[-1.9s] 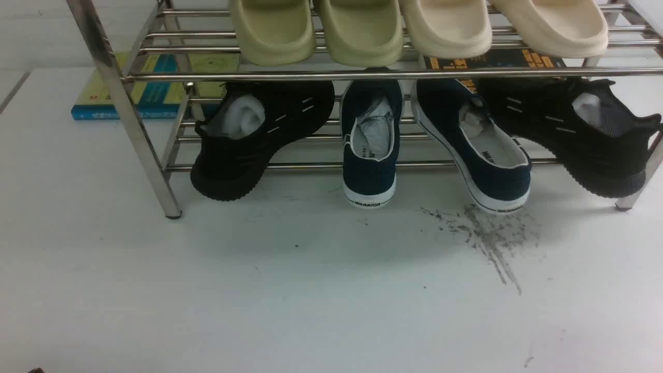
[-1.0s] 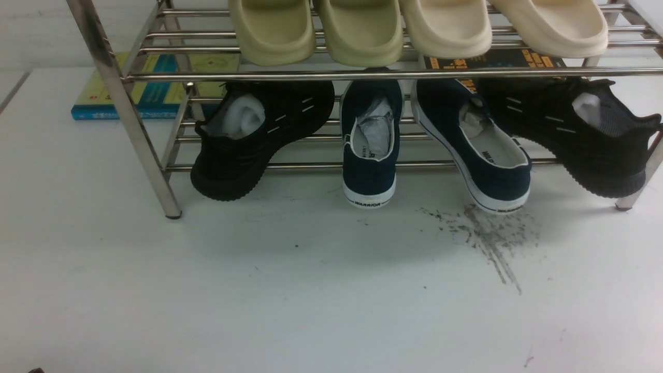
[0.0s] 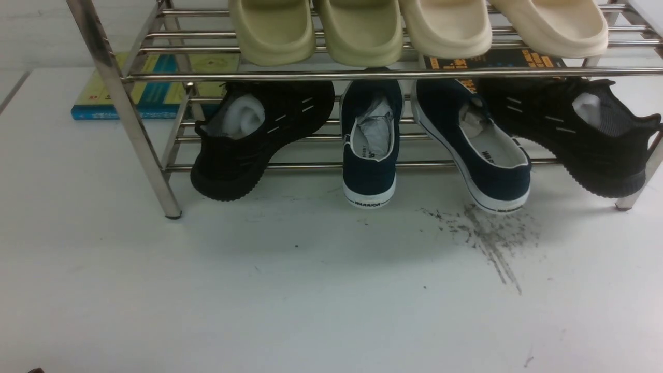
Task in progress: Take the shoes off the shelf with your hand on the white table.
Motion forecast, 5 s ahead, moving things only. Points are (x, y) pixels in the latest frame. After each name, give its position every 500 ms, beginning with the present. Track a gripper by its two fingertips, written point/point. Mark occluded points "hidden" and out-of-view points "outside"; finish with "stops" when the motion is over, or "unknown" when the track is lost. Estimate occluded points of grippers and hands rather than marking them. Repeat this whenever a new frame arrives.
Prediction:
navy canvas slip-on shoe: (472, 143) (472, 143) (472, 143) (472, 143) (472, 143) (472, 143) (473, 143) (475, 142) (498, 144) (547, 173) (517, 230)
robot's right gripper: outside outside outside (611, 242)/(613, 242) (470, 174)/(480, 170) (455, 171)/(484, 150) (452, 176)/(479, 153) (461, 175)/(480, 159) (490, 169)/(492, 168) (539, 188)/(542, 186) (532, 321)/(535, 320)

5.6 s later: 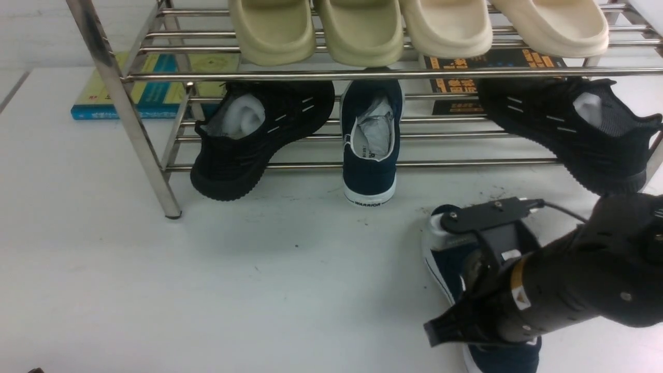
robot's left gripper: outside outside outside outside outside outside/(88, 366) (38, 334)/(40, 331) (105, 299)/(111, 297) (256, 192)/(292, 185) (322, 162)/(355, 155) (348, 146)/(380, 138)
robot's right gripper: (461, 326)/(464, 325) (436, 344)/(449, 341) (439, 312)/(485, 296) (565, 283)/(592, 267) outside outside outside outside outside stops

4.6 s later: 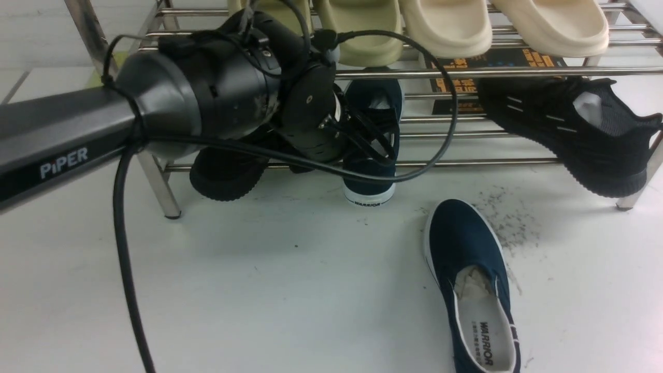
navy canvas slip-on shoe: (371, 139) (371, 139) (372, 139) (374, 140) (360, 217) (346, 293) (342, 307) (381, 302) (393, 299) stops
robot's left gripper: (329, 160)/(361, 153) (351, 142)/(383, 135) (337, 155)/(367, 150) (350, 158)/(358, 156) (317, 157)/(321, 157) (314, 237)/(318, 238) (301, 302)/(305, 302) (360, 325)/(365, 324) (372, 311)/(395, 307) (352, 218)/(383, 218) (230, 199)/(246, 202)

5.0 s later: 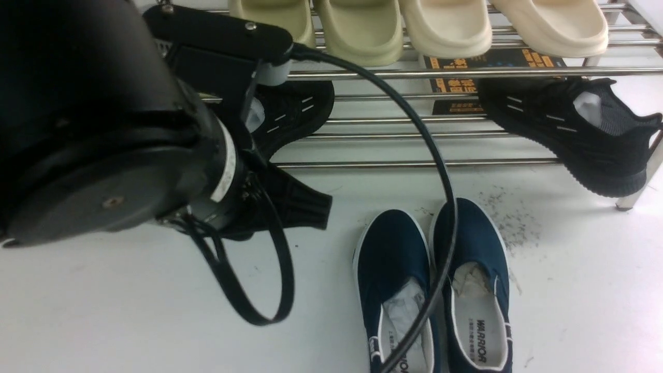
robot's left gripper: (233, 199)/(249, 203) (230, 198)/(245, 202) (226, 192)/(242, 196) (228, 189)/(245, 193) (220, 176)/(238, 180) (198, 163)/(200, 164) (126, 220)/(127, 220) (238, 283)/(240, 284) (202, 333)/(206, 333) outside outside
robot's right gripper: outside (650, 311)/(650, 311) (647, 315)/(648, 314) outside outside outside stops

